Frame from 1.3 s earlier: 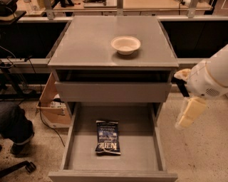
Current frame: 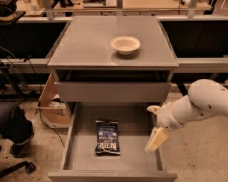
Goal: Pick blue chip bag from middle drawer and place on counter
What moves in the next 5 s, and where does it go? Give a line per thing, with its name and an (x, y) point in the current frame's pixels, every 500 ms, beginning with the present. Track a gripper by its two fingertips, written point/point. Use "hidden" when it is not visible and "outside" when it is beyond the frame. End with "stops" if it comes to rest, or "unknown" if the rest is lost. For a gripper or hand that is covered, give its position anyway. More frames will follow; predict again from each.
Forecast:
blue chip bag: (108, 138) (108, 138) (108, 138) (108, 138) (108, 138) (108, 138) (106, 141) (105, 142) (106, 139) (110, 135) (113, 130)
robot gripper: (147, 151)/(147, 108) (136, 150)/(138, 111) (130, 151)/(133, 115) (123, 151)/(129, 118) (115, 150)/(122, 121) (107, 151)/(116, 123) (104, 149)/(111, 128) (104, 143)/(108, 132) (105, 137)/(108, 133) (110, 132)/(112, 128) (114, 127)/(116, 123)

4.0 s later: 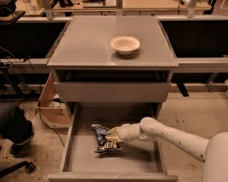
blue chip bag: (106, 139) (110, 135) (113, 130) (115, 124) (115, 111) (115, 87) (112, 64) (108, 45) (104, 40) (100, 40) (94, 42)
robot gripper: (105, 137)/(108, 133) (110, 132)/(112, 128) (114, 127)/(116, 123) (115, 121)/(117, 116) (115, 107)/(117, 102) (114, 81)/(116, 75) (110, 58)/(112, 51) (106, 39)/(108, 31) (102, 34)/(105, 28) (98, 34)/(101, 29) (92, 37)/(95, 31)

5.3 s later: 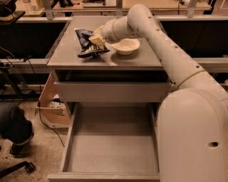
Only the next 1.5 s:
robot gripper: (89, 39)/(92, 33) (82, 48)/(91, 30) (81, 53)/(95, 21) (91, 44)/(104, 8)

